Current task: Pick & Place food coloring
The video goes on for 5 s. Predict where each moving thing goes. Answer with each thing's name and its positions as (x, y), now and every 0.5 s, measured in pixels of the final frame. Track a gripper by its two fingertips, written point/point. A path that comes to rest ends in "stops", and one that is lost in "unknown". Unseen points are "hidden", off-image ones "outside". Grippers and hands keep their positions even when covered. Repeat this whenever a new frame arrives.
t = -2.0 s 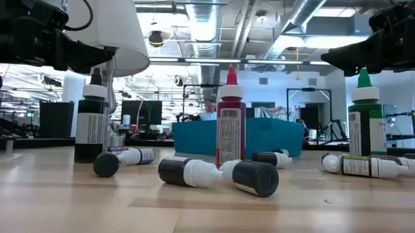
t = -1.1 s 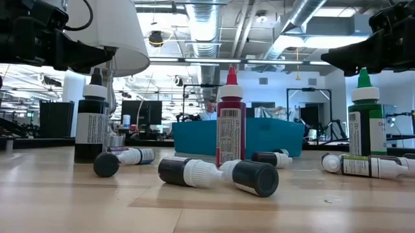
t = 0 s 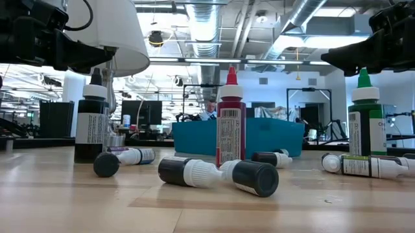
robot's right gripper: (328, 53)/(321, 58) (328, 53)/(321, 58) (328, 53)/(321, 58) (328, 53)/(321, 58) (329, 48)/(321, 56) (349, 36)/(333, 47) (390, 25)/(360, 38) (393, 47)/(362, 60) (374, 77)/(348, 86) (367, 81)/(346, 88) (360, 84)/(353, 86)

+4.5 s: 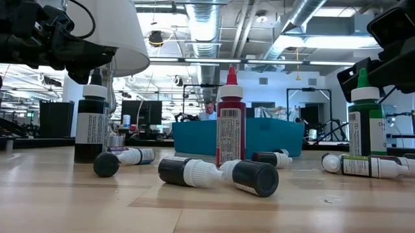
green food coloring bottle: (366, 118) (366, 117) (365, 117) (364, 115) (337, 91) (282, 70) (255, 68) (246, 79) (236, 91) (226, 103) hidden
robot's left gripper: (110, 61)/(105, 54) (110, 61)/(105, 54) (110, 61)/(105, 54) (110, 61)/(105, 54) (110, 61)/(105, 54) (111, 60)/(105, 54) (112, 38)/(108, 34) (107, 13)/(104, 11) (108, 17)/(106, 15) (109, 19)/(107, 18) (109, 21)/(107, 18)
robot's right gripper: (367, 81)/(346, 88) (360, 84)/(353, 86) (359, 84)/(353, 86) (358, 79)/(352, 81) (331, 52)/(326, 54) (270, 22)/(269, 24) (254, 46)/(254, 47) (229, 65)/(229, 66) (218, 84)/(219, 85) (216, 95)/(217, 96) (219, 99)/(220, 99)

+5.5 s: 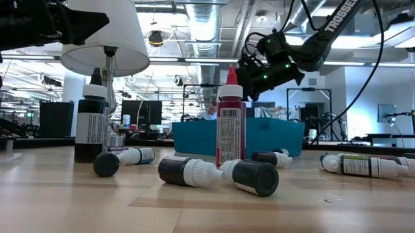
robot's left gripper: (109, 21)/(107, 18) (109, 20)/(107, 17) (109, 20)/(107, 17) (109, 20)/(107, 17) (109, 20)/(107, 18) (109, 20)/(107, 18) (109, 21)/(107, 18) (101, 23)/(90, 17) (108, 30)/(98, 24) (122, 28)/(111, 21) (127, 54)/(114, 50)
robot's right gripper: (219, 99)/(220, 99) (220, 103)/(221, 103) (216, 108)/(217, 108) (217, 109)/(218, 110) (216, 113)/(217, 113) (216, 113)/(219, 114) (214, 99)/(218, 101) (233, 41)/(232, 44) (259, 20)/(257, 25) (267, 17)/(263, 22) (275, 4)/(269, 10)

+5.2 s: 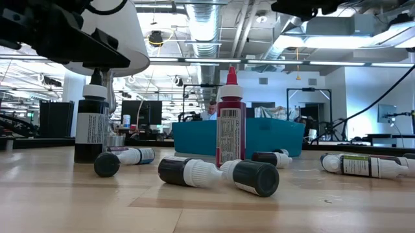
black food coloring bottle: (93, 118) (93, 118) (93, 118) (98, 113) (105, 106) (124, 91) (167, 69) (200, 78) (215, 99) (210, 115) (210, 125)
robot's left gripper: (128, 63)/(116, 60) (119, 79)/(107, 76) (117, 83)/(108, 81) (114, 82)/(110, 81) (115, 82)/(111, 81) (133, 56)/(130, 55) (177, 34)/(177, 33) (206, 56)/(207, 55) (220, 85)/(221, 85) (215, 96)/(217, 96) (215, 108)/(216, 108)
robot's right gripper: (277, 1)/(272, 7) outside/(276, 0) outside/(276, 0) outside outside/(276, 2) outside/(276, 2) outside/(276, 2) outside/(275, 4) (280, 4)/(275, 9) stops

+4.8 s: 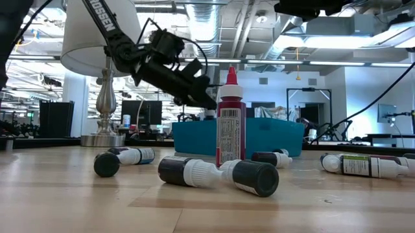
robot's left gripper: (215, 107)/(216, 107) (214, 108)/(216, 108) (214, 105)/(218, 105) (207, 70)/(209, 69) (184, 37)/(182, 34) (151, 33)/(146, 28) (144, 21)/(137, 16) (143, 23)/(137, 17) stops
robot's right gripper: (280, 4)/(275, 9) (280, 5)/(274, 10) (280, 5)/(275, 10) (281, 8)/(276, 14) (301, 24)/(292, 30) outside outside outside outside outside outside

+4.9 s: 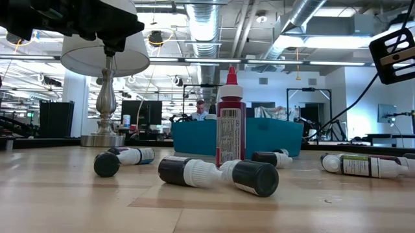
orange food coloring bottle: hidden hidden (363, 49) (314, 66) (265, 83) (243, 106) hidden hidden hidden hidden hidden
robot's left gripper: (143, 25)/(137, 20) (143, 26)/(137, 20) (143, 25)/(137, 20) (145, 28)/(139, 23) (147, 33)/(144, 29) (149, 37)/(147, 33) (151, 41)/(150, 38) stops
robot's right gripper: outside outside (360, 1)/(352, 6) (283, 28)/(282, 30) (260, 64)/(261, 65) (236, 87)/(237, 88) (231, 101)/(232, 102) (229, 106)/(230, 106) stops

